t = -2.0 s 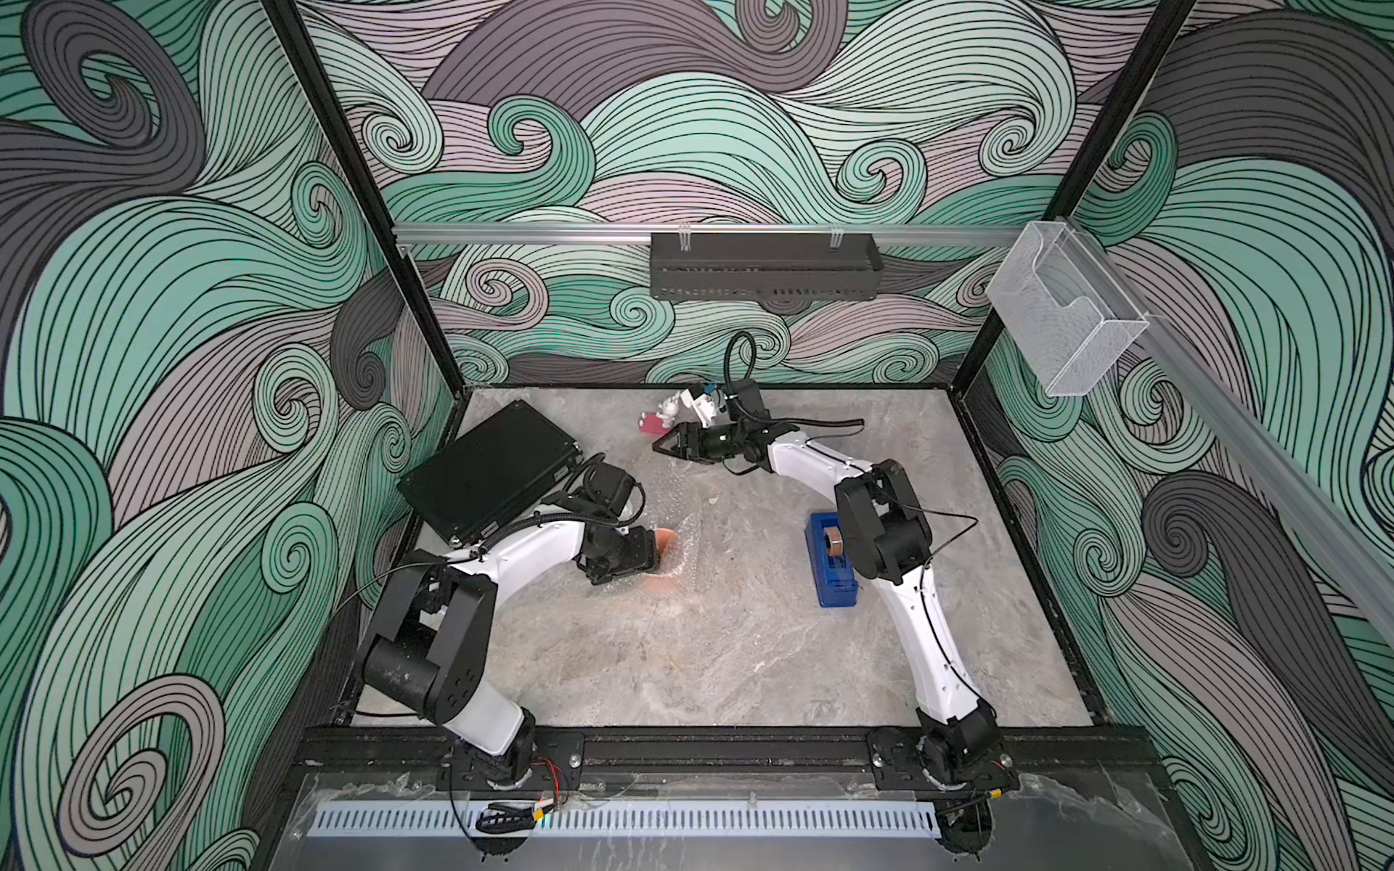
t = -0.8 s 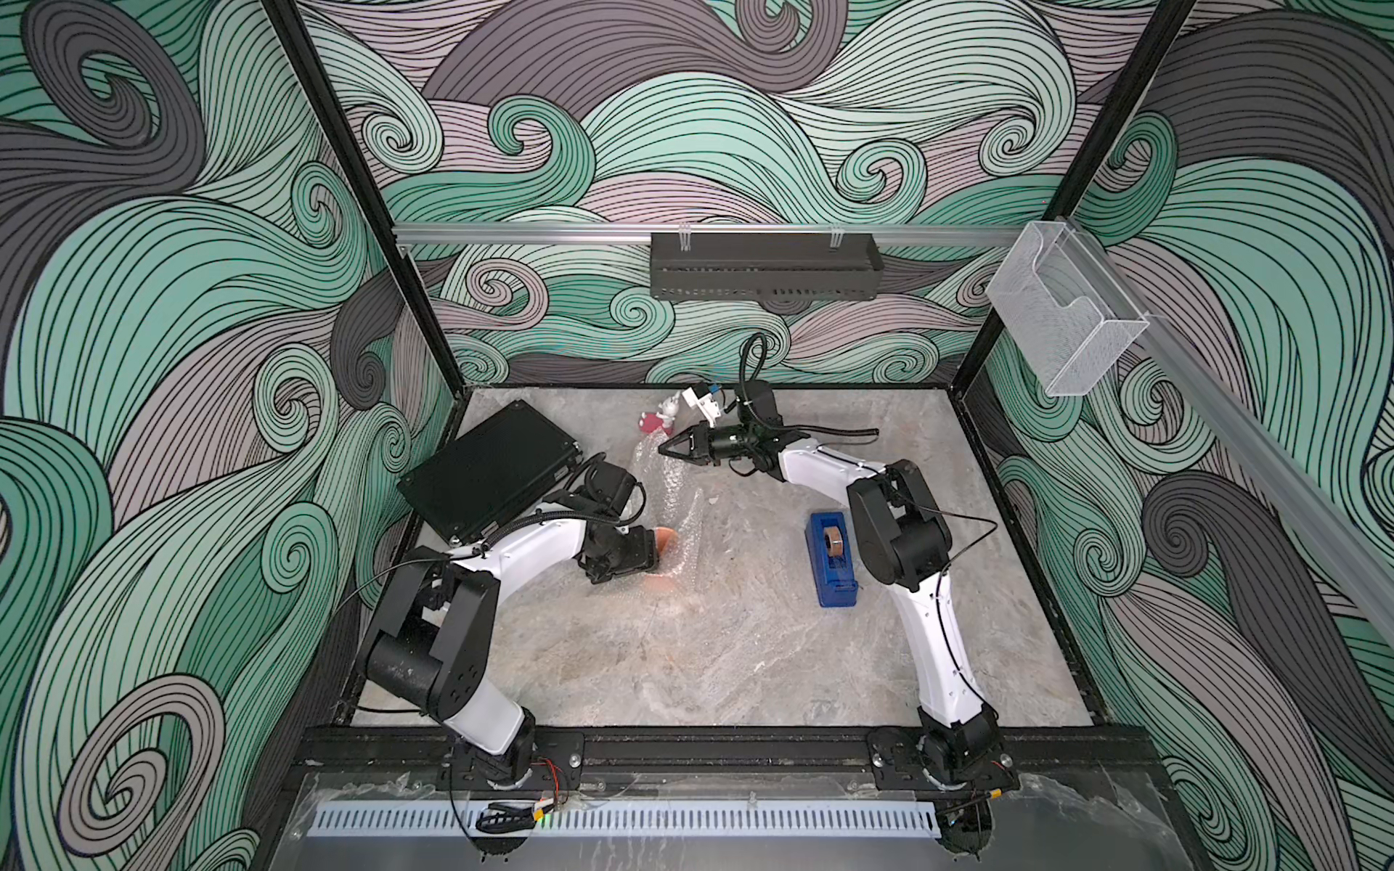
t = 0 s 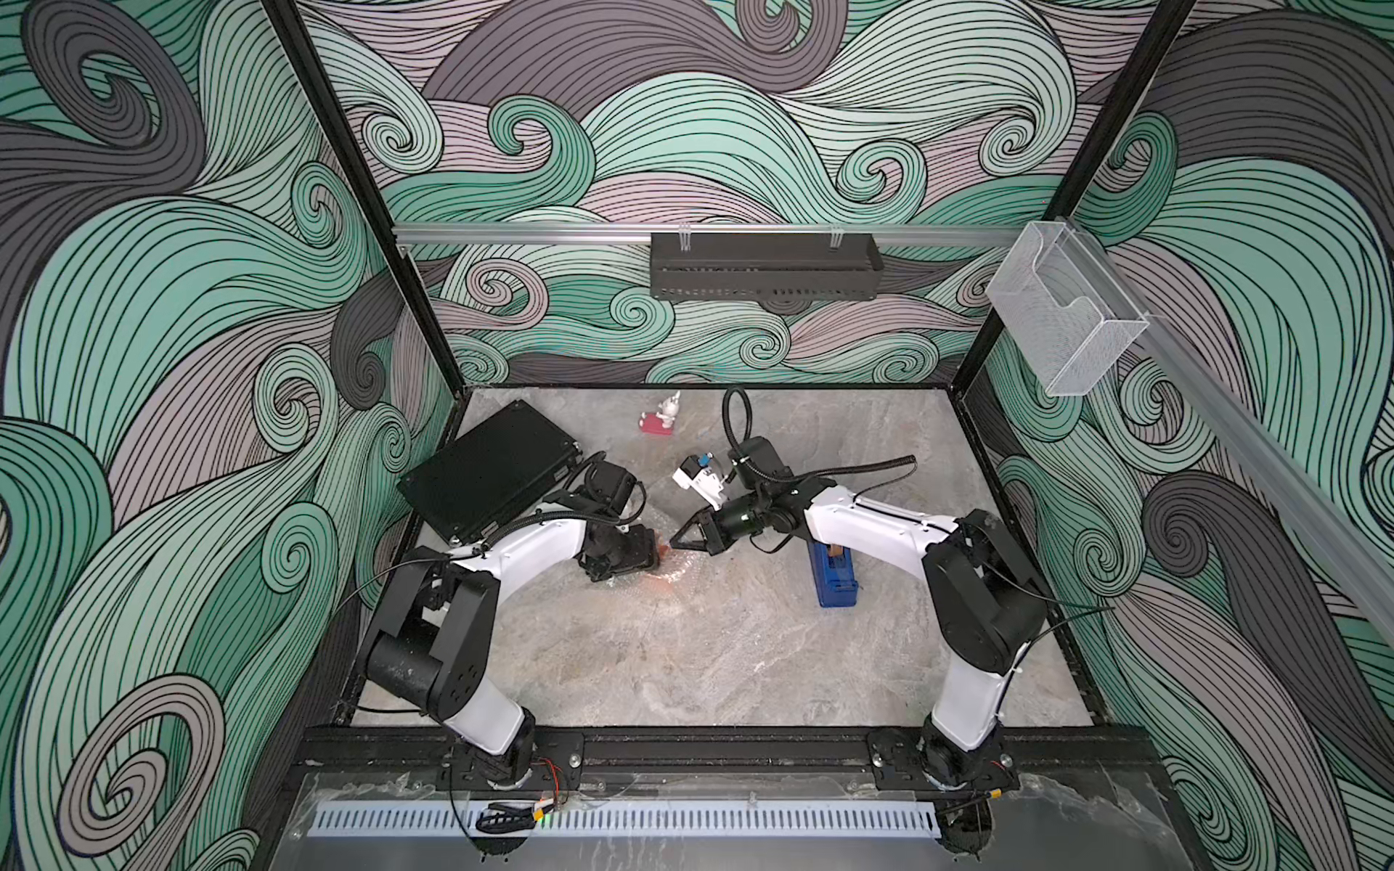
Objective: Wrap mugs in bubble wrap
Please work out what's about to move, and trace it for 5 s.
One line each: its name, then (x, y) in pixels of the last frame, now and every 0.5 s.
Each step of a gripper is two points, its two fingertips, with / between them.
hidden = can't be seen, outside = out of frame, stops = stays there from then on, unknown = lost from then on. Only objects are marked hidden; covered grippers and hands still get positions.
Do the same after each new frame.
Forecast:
robot's left gripper: (623, 572)/(659, 564) (622, 560)/(657, 551) (614, 543)/(654, 531) (631, 553)/(664, 541) stops

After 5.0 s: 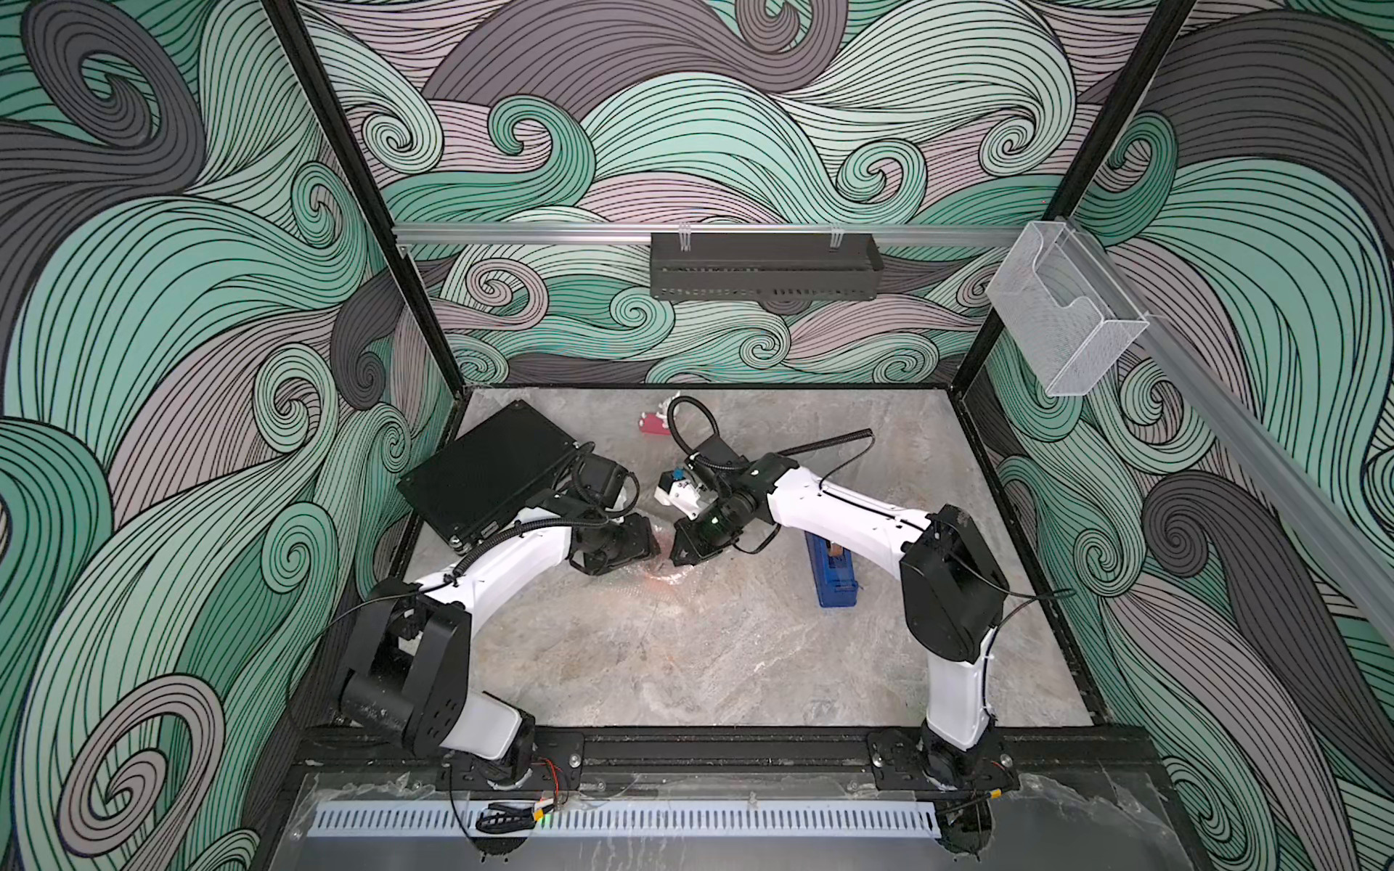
blue tape dispenser: (832, 560) (832, 560) (832, 560) (832, 560) (832, 560) (827, 553) (816, 535) (804, 518) stops
robot's right gripper: (672, 563)/(673, 563) (670, 567)/(673, 566) (684, 556)/(706, 544) (796, 521)/(850, 520) (806, 542)/(858, 541) (813, 538)/(839, 537) (783, 503)/(819, 503) (805, 505)/(834, 510) (797, 506)/(818, 515) stops

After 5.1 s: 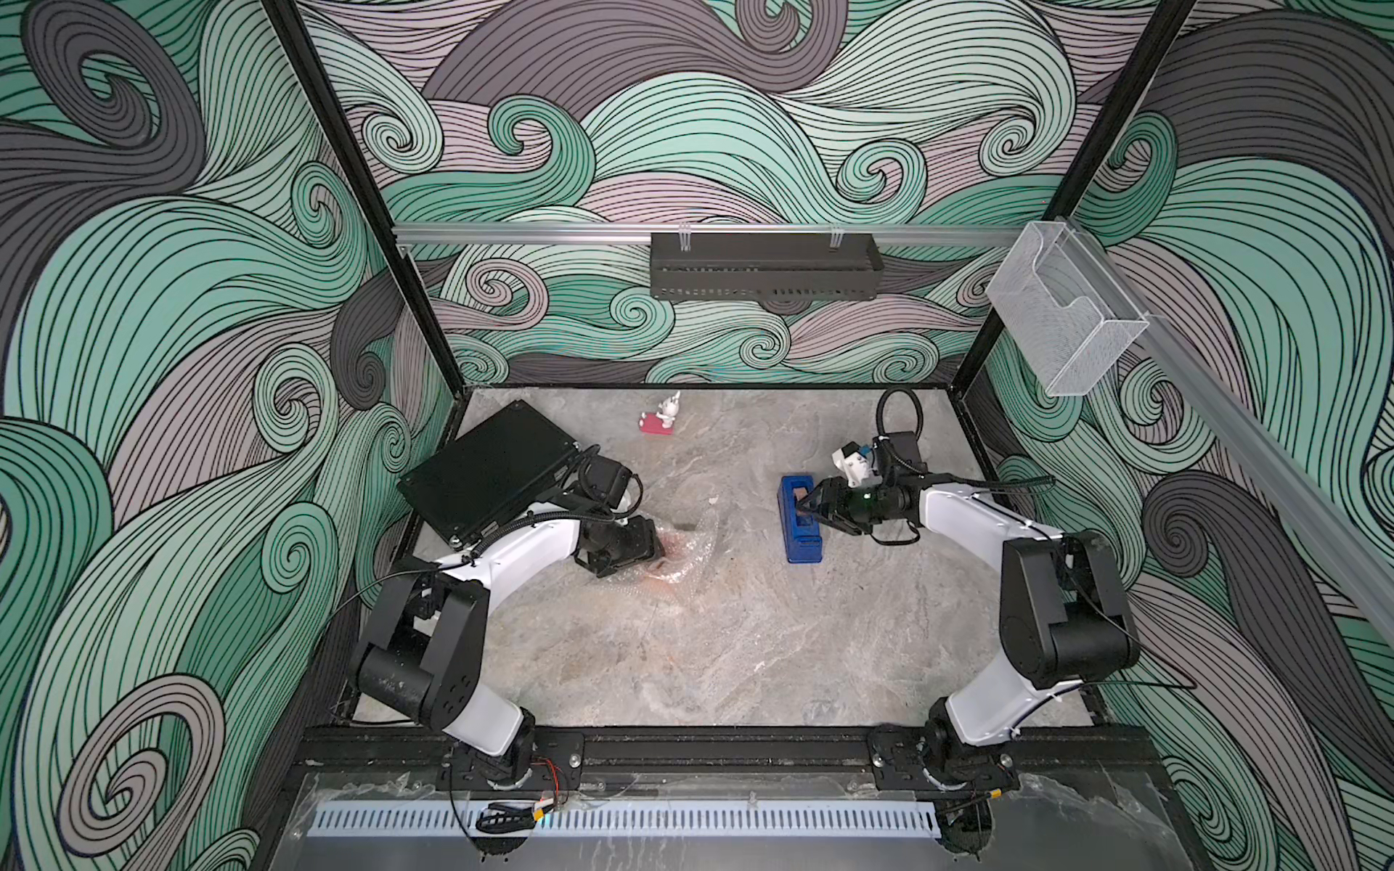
blue tape dispenser: (802, 518) (802, 518) (802, 518) (802, 518) (802, 519) (802, 527) (802, 534) (804, 552) (806, 560) (808, 565) (810, 573)
robot's right gripper: (797, 506)/(813, 517) (794, 510)/(808, 519) (793, 513)/(803, 520) (798, 516)/(803, 520) (801, 517)/(801, 517) (797, 509)/(797, 509) (802, 506)/(802, 506) (806, 518)/(806, 518) (810, 546)/(810, 546) (822, 583)/(822, 583) (828, 627)/(828, 627)

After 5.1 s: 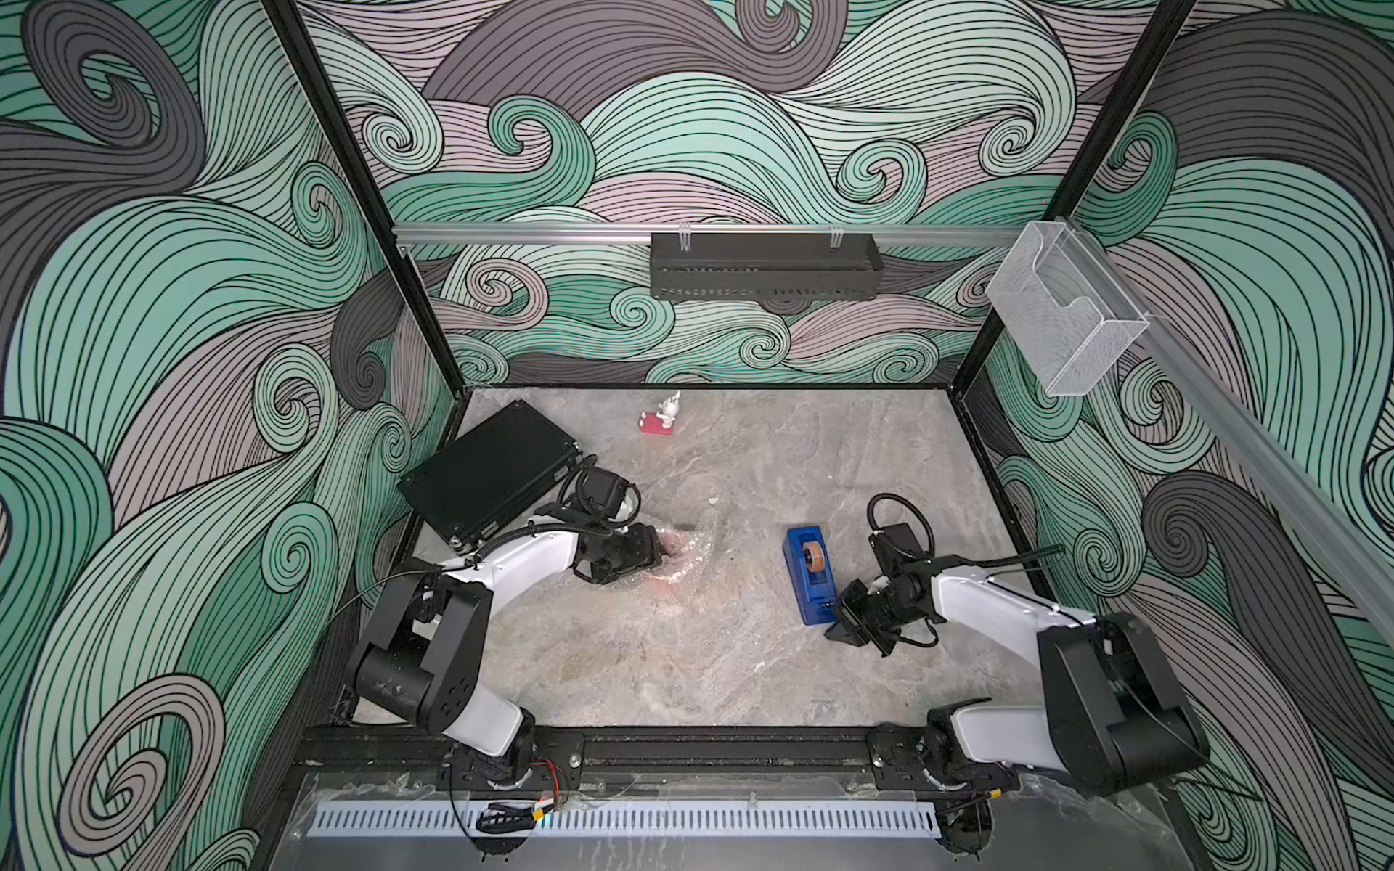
robot's left gripper: (634, 571)/(666, 559) (634, 571)/(666, 559) (634, 571)/(665, 559) (633, 575)/(664, 563) (633, 576)/(665, 563) (633, 574)/(664, 562) (626, 573)/(655, 561) (636, 548)/(652, 541) (661, 553)/(662, 552) (664, 573)/(665, 572) (665, 580)/(667, 579)
robot's right gripper: (828, 636)/(828, 636) (797, 601)/(797, 601) (691, 534)/(691, 535) (658, 534)/(658, 534) (662, 545)/(662, 545) (661, 552)/(661, 552) stops

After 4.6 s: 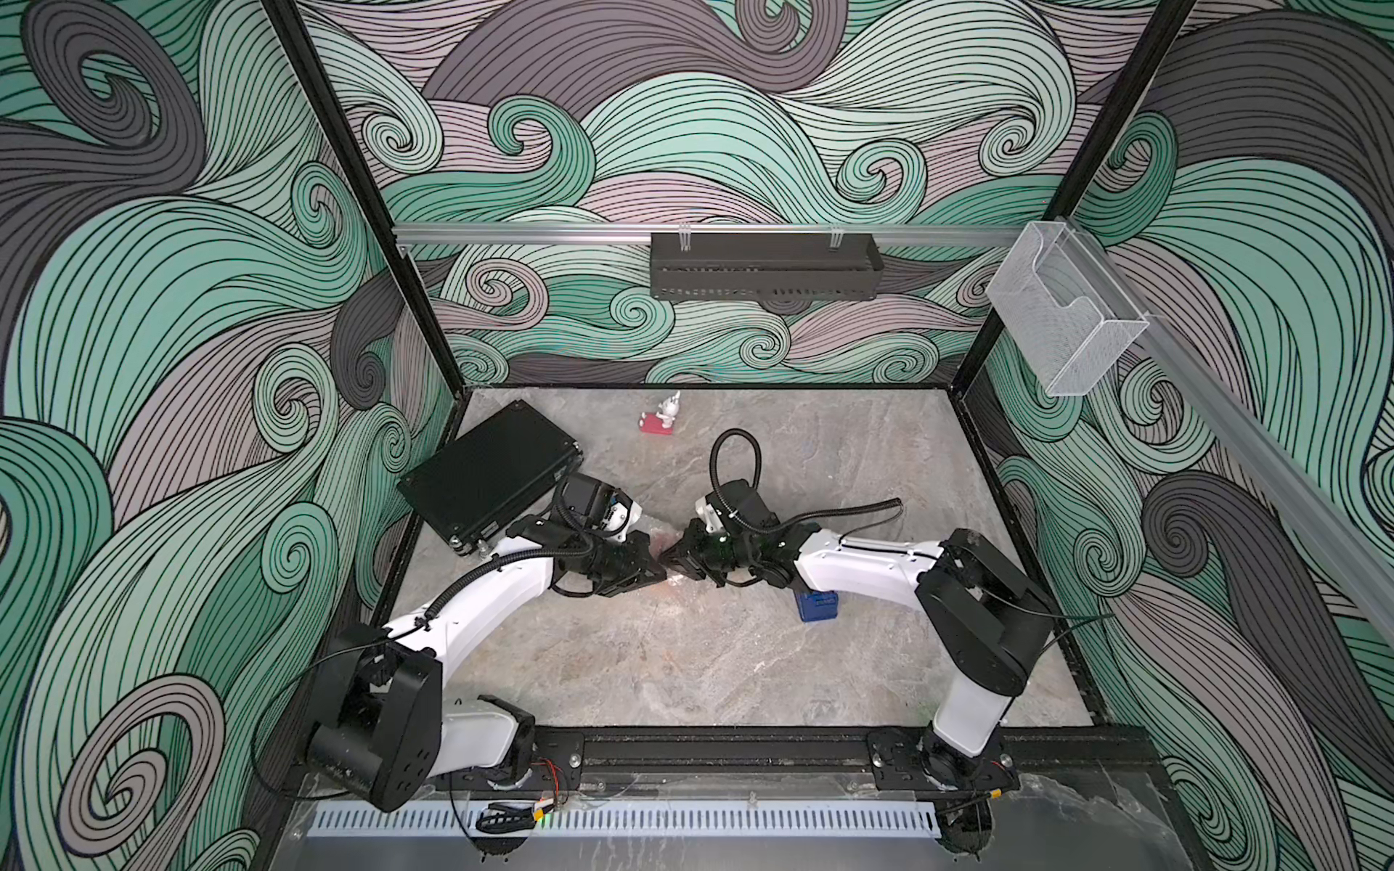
robot's right gripper: (660, 560)/(660, 560) (661, 562)/(661, 562) (663, 548)/(680, 555) (669, 541)/(688, 545) (659, 551)/(659, 551) (666, 557)/(666, 557) (666, 555)/(666, 555) (668, 532)/(668, 532) (667, 553)/(668, 553) (668, 541)/(669, 541) (666, 554)/(666, 554)

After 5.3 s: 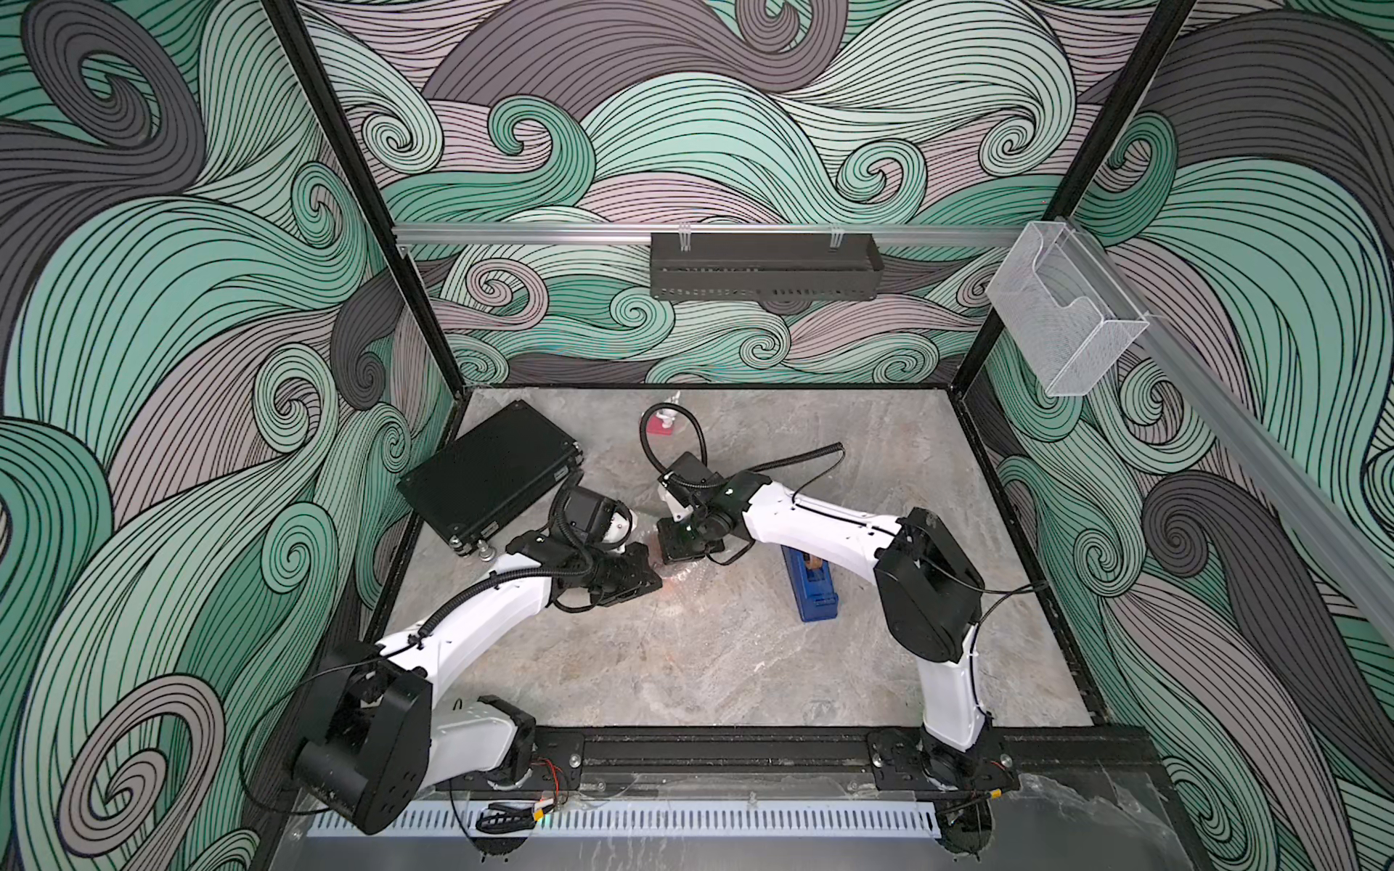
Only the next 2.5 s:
robot's left gripper: (658, 585)/(660, 584) (643, 586)/(647, 585) (546, 571)/(603, 554) (495, 537)/(556, 524) (496, 531)/(550, 521) (509, 520)/(560, 513)
robot's right gripper: (666, 554)/(666, 554) (666, 521)/(682, 518) (789, 497)/(839, 489) (875, 515)/(934, 518) (886, 512)/(941, 522) (865, 493)/(917, 495)

